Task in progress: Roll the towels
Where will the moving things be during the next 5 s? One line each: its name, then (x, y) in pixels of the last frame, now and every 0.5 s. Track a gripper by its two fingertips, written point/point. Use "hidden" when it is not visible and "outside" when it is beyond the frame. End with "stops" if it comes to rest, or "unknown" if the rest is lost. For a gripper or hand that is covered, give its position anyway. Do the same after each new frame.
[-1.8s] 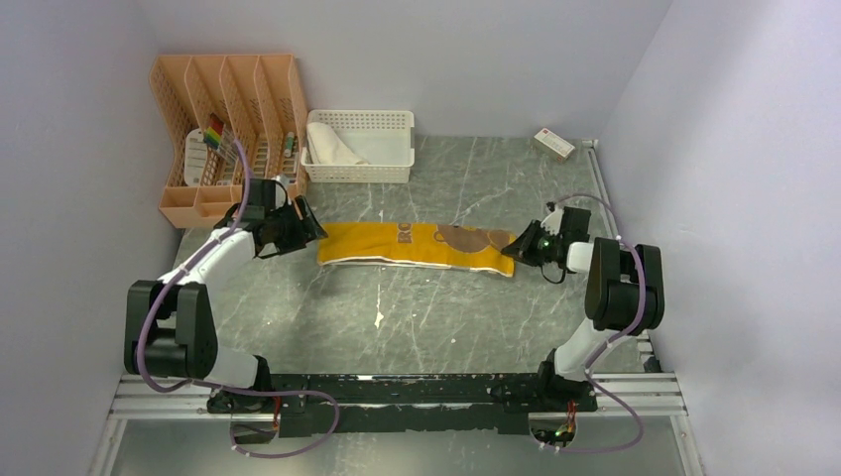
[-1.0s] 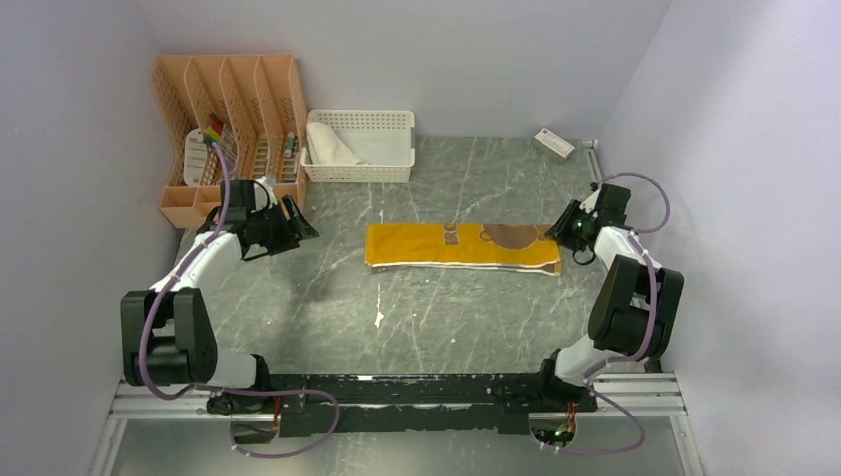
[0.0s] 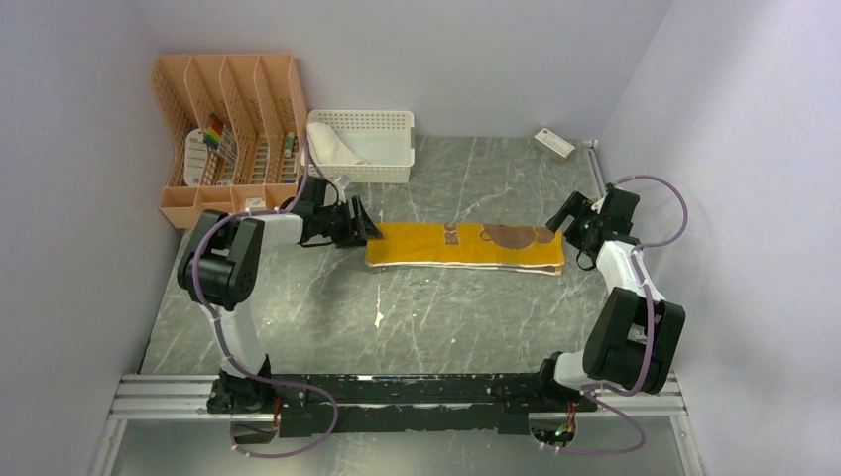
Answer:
yellow towel with brown bear print: (464, 246) (464, 246) (464, 246) (464, 246) (465, 247) (465, 247) (445, 245) (386, 231) (367, 221) (372, 221) (383, 220)
robot's left gripper: (366, 244)/(382, 237) (371, 248)/(384, 242) (356, 237)/(372, 231) (368, 227)/(380, 225) (371, 242)/(380, 241) (374, 254)/(374, 254) (352, 238)/(352, 238) (297, 206)/(297, 206) (281, 187)/(281, 187) (299, 173)/(299, 173) (351, 160)/(351, 160)
robot's right gripper: (549, 223)/(575, 241) (544, 225)/(570, 243) (537, 224)/(562, 241) (532, 225)/(556, 241) (529, 226)/(553, 242) (528, 228)/(551, 243) (520, 227)/(545, 241) (508, 231)/(535, 242) (460, 220)/(485, 219) (442, 239)/(443, 239) (442, 256)/(443, 256)

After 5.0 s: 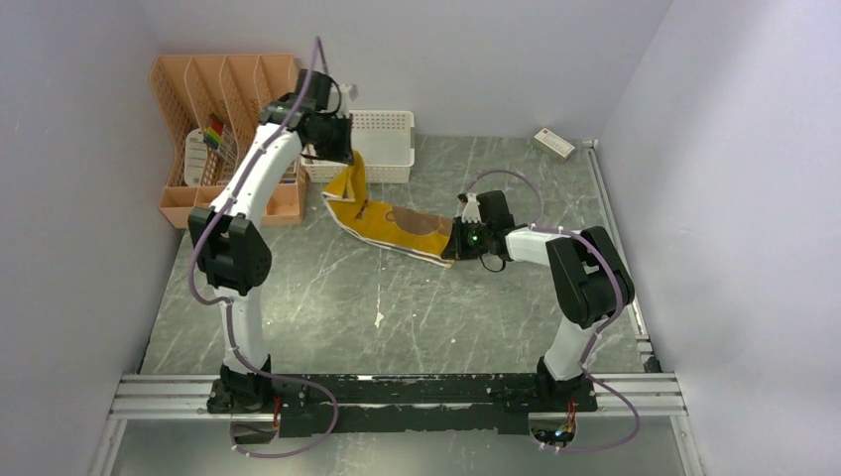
yellow towel with brown bear print: (384, 220) (402, 230) (408, 231) (412, 231) (416, 232) (417, 233) (417, 233) (417, 233) (417, 233) (417, 233) (394, 244)
robot's left gripper: (354, 162)/(354, 162) (402, 198)/(402, 198) (431, 219)/(431, 219) (447, 216)/(447, 216) (454, 219)/(463, 218) (390, 200)/(414, 190) (354, 238)/(377, 229) (365, 223)/(383, 217) (379, 225)/(393, 222) (376, 230)/(376, 230) (354, 255)/(354, 255)
robot's right gripper: (441, 256)/(443, 256) (489, 181)/(511, 180) (494, 206)/(515, 209) (495, 209)/(517, 212) (492, 211)/(519, 215) (490, 215)/(517, 220) (481, 221)/(505, 225) (481, 224)/(506, 227) (481, 226)/(506, 229) (480, 231)/(504, 234) (478, 235)/(503, 237)

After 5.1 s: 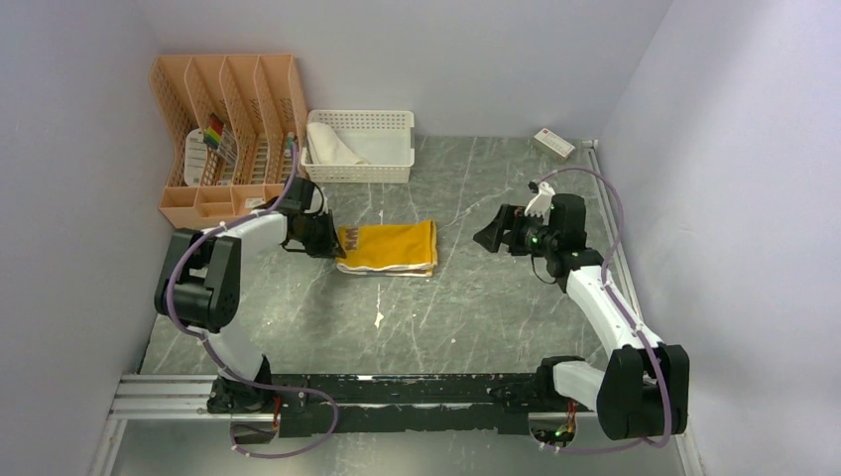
yellow towel with brown bear print: (386, 247) (390, 249) (393, 251) (384, 251) (380, 251) (380, 251) (373, 248) (362, 242) (358, 240) (353, 236) (350, 234)
robot's left gripper: (344, 256)/(344, 256) (341, 256)/(341, 256) (353, 259)/(353, 259) (315, 262)/(349, 253) (320, 250)/(345, 240) (331, 247)/(347, 238) (342, 242)/(342, 242) (322, 211)/(322, 211) (335, 237)/(335, 237) (334, 234)/(334, 234) (322, 213)/(322, 213)
robot's right gripper: (475, 236)/(500, 238) (446, 251)/(477, 244) (409, 269)/(440, 255) (391, 273)/(423, 256) (385, 275)/(417, 257) (393, 279)/(424, 261) (393, 280)/(424, 262) (391, 282)/(422, 263) (390, 279)/(421, 261) (366, 275)/(397, 258) (377, 239)/(406, 233)

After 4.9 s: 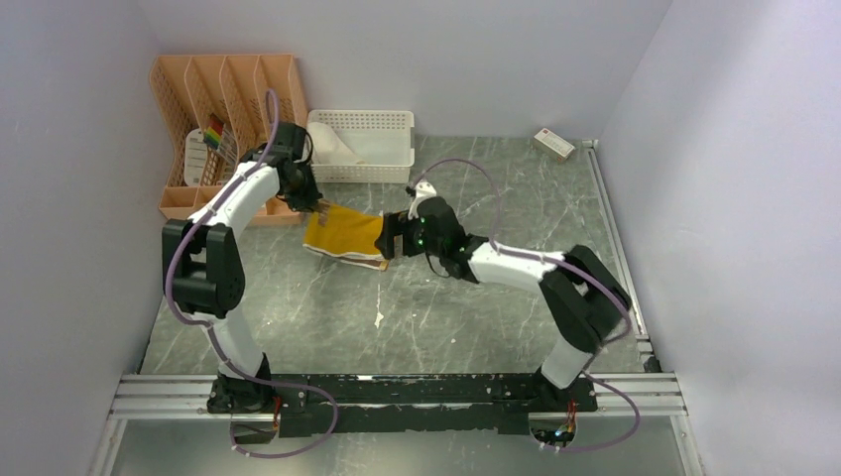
yellow towel with brown bear print: (350, 234) (350, 235) (350, 237) (373, 243) (401, 250) (407, 247) (429, 232) (430, 237) (415, 257) (400, 277) (393, 287)
robot's left gripper: (320, 210)/(320, 210) (323, 216)/(323, 216) (320, 217)/(320, 217) (312, 221)/(312, 221) (379, 247)/(379, 247) (413, 207)/(413, 207) (453, 181)/(453, 181) (374, 286)/(374, 286) (353, 343)/(367, 310) (290, 253)/(309, 218) (274, 257)/(294, 230)
robot's right gripper: (375, 243)/(405, 235) (375, 241)/(398, 244) (370, 239)/(385, 244) (393, 243)/(395, 244) (399, 189)/(423, 179) (457, 166)/(487, 159) (483, 157)/(518, 156) (490, 173)/(526, 172) (423, 245)/(459, 227) (384, 362)/(399, 322) (373, 361)/(381, 337)

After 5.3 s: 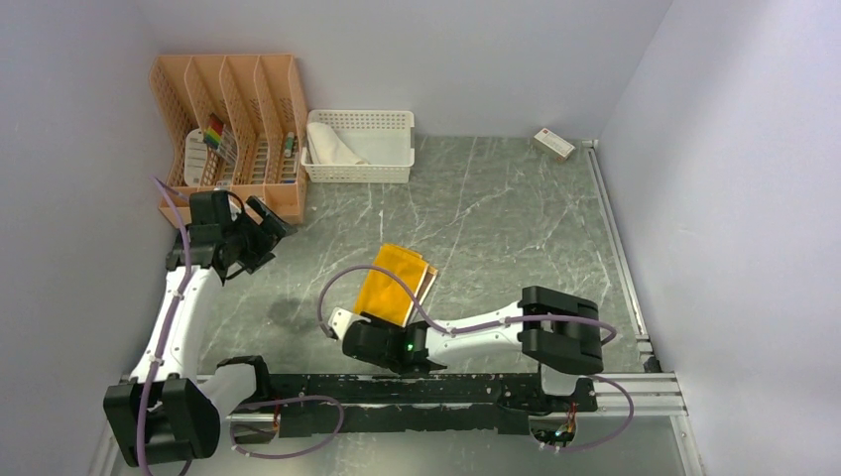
yellow towel with brown bear print: (393, 287) (391, 289) (389, 291) (385, 293) (381, 297) (381, 298) (383, 298) (384, 298) (388, 300) (397, 290) (400, 289)
robot's left gripper: (273, 254)/(294, 229) (289, 270)/(307, 251) (325, 297)/(346, 283) (329, 308)/(350, 295) (327, 313)/(346, 297) (334, 334)/(351, 319) (347, 333)/(363, 317) (355, 322)/(365, 313) (360, 316)/(360, 316) (367, 309)/(368, 309) (371, 314)/(371, 314)
robot's right gripper: (374, 346)/(381, 331) (383, 331)/(383, 330) (384, 315)/(385, 314) (367, 315)/(368, 315) (374, 331)/(375, 331) (373, 327)/(373, 328) (377, 322)/(378, 322) (378, 323)/(379, 323) (375, 284)/(397, 276) (383, 331)/(395, 302) (383, 344)/(389, 322)

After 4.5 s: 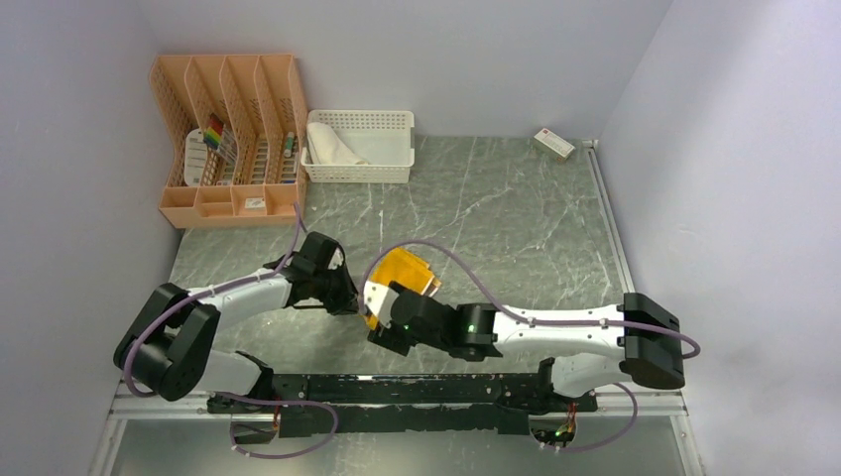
yellow towel with brown bear print: (398, 289) (400, 289) (400, 290) (396, 291) (399, 288) (399, 289) (402, 286) (407, 281) stops
robot's left gripper: (368, 309)/(368, 309) (371, 314)/(371, 314) (373, 312)/(374, 312) (360, 291)/(376, 278) (361, 308)/(378, 297) (369, 309)/(385, 300) (382, 300)/(382, 300) (387, 298)/(387, 298) (390, 297)/(391, 297) (365, 292)/(383, 281) (365, 289)/(383, 279)
robot's right gripper: (383, 333)/(395, 304) (382, 343)/(388, 321) (384, 325)/(385, 323) (385, 311)/(386, 310) (391, 310)/(392, 310) (389, 316)/(390, 316) (386, 283)/(397, 276) (394, 325)/(403, 307) (406, 322)/(408, 316) (414, 306)/(415, 304) (420, 299)/(421, 299)

